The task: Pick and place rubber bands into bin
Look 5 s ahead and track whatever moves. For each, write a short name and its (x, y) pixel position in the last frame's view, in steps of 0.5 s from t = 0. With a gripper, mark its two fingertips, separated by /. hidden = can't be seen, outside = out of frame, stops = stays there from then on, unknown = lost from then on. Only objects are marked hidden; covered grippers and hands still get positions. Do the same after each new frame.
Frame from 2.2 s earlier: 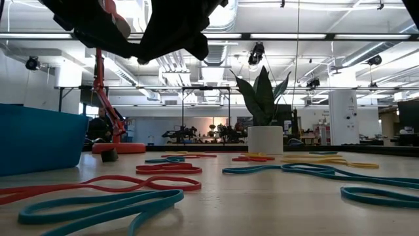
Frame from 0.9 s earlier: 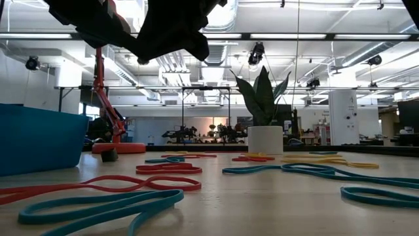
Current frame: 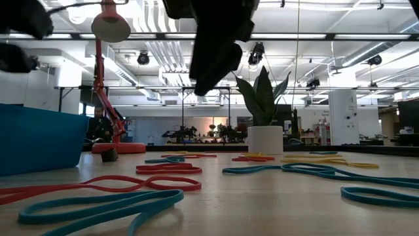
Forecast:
yellow rubber band: hidden hidden hidden hidden hidden hidden (389, 136) (229, 59) (178, 39) (164, 39) (151, 38)
robot's left gripper: outside outside outside (14, 68)/outside (16, 68)/outside (16, 67)/outside (18, 67)/outside (86, 31)/(71, 3) (131, 21)/outside (148, 19)/outside (162, 33)/(165, 10)
robot's right gripper: (197, 80)/(200, 95) (180, 82)/(183, 96) (293, 110)/(272, 117) outside outside outside outside (197, 37)/(197, 37) (158, 13)/(158, 13) (154, 14)/(154, 14) (153, 13)/(153, 13)

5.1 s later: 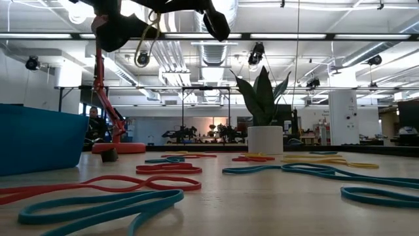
yellow rubber band: (148, 38) (149, 38) hidden (13, 13) hidden hidden hidden hidden hidden hidden hidden
robot's left gripper: (163, 35)/(166, 13) (164, 27)/(164, 25) (121, 41)/(121, 41) outside outside outside outside outside outside stops
robot's right gripper: (152, 11)/(152, 11) (152, 10)/(152, 11) (174, 11)/(185, 31) (197, 28)/(211, 52) (295, 51)/(285, 71) outside outside outside outside outside outside

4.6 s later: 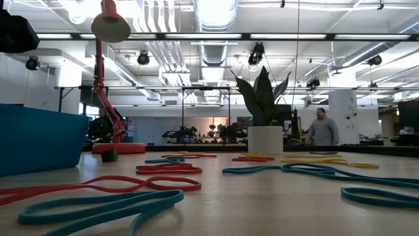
teal rubber band: hidden hidden hidden hidden hidden hidden hidden hidden hidden (285, 45) (161, 40)
teal rubber band: (382, 197) (382, 197) (382, 197) (382, 197) (382, 197) (382, 197) (382, 197) (382, 197) (379, 198) (372, 198) (369, 196)
robot's left gripper: outside outside outside outside outside outside outside outside outside outside (96, 46)/(87, 28)
robot's right gripper: outside outside outside (275, 55)/(275, 55) (384, 81)/(379, 91) outside outside outside outside (216, 3)/(216, 3) (155, 0)/(155, 0)

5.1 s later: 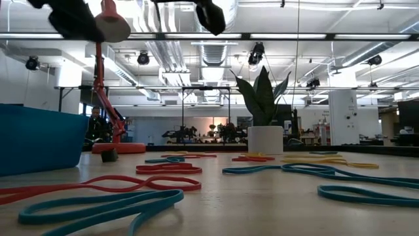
teal rubber band: (157, 38) (155, 33) (130, 38) (120, 41) (115, 43) hidden hidden hidden hidden hidden hidden
robot's left gripper: (106, 38)/(95, 19) (123, 12)/outside (120, 1)/outside (126, 7)/outside outside (118, 18)/(118, 18) (41, 18)/(41, 18) outside outside outside outside
robot's right gripper: outside outside outside outside outside outside outside/(155, 17) (187, 26)/(200, 47) (278, 59)/(274, 78) (273, 62)/(267, 82) (399, 129)/(376, 131)

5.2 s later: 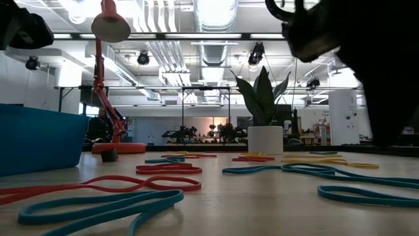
teal rubber band: (350, 175) (350, 175) (350, 175) (350, 176) (349, 179) (252, 119) (174, 62) (164, 52) (165, 51) (169, 53) (165, 60)
robot's left gripper: outside (12, 54)/outside (13, 54)/outside (6, 53)/outside (2, 50)/outside (15, 42)/outside (88, 46)/(80, 33) (131, 20)/(128, 11) (151, 24)/(145, 13) (164, 28)/(161, 18) (165, 18)/(165, 18)
robot's right gripper: (380, 148)/(386, 144) (349, 176)/(376, 180) (324, 177)/(343, 180) (346, 198)/(353, 190) (365, 215)/(366, 215) (213, 83)/(213, 83) (158, 15)/(158, 15) (154, 7)/(154, 7) (154, 4)/(154, 4) stops

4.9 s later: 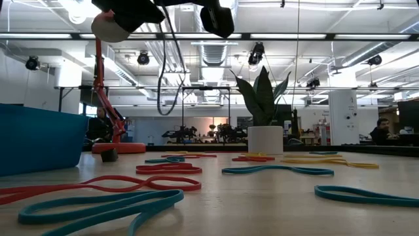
teal rubber band: (170, 58) (145, 70) hidden hidden hidden hidden hidden hidden hidden hidden hidden
yellow rubber band: (331, 162) (331, 162) (331, 162) (331, 162) (331, 162) (331, 162) (331, 162) (331, 162) (328, 161) (319, 155) (156, 52)
robot's left gripper: (164, 19)/(163, 18) (158, 30)/(158, 30) (87, 46)/(87, 46) outside outside outside outside outside outside outside outside
robot's right gripper: (156, 4)/(157, 4) (159, 7)/(160, 10) (187, 29)/(201, 48) (192, 38)/(206, 56) (228, 54)/(236, 71) (348, 93)/(346, 106) (360, 139)/(366, 140) (321, 157)/(331, 155) (323, 169)/(326, 168) (298, 156)/(298, 156) (176, 19)/(176, 19)

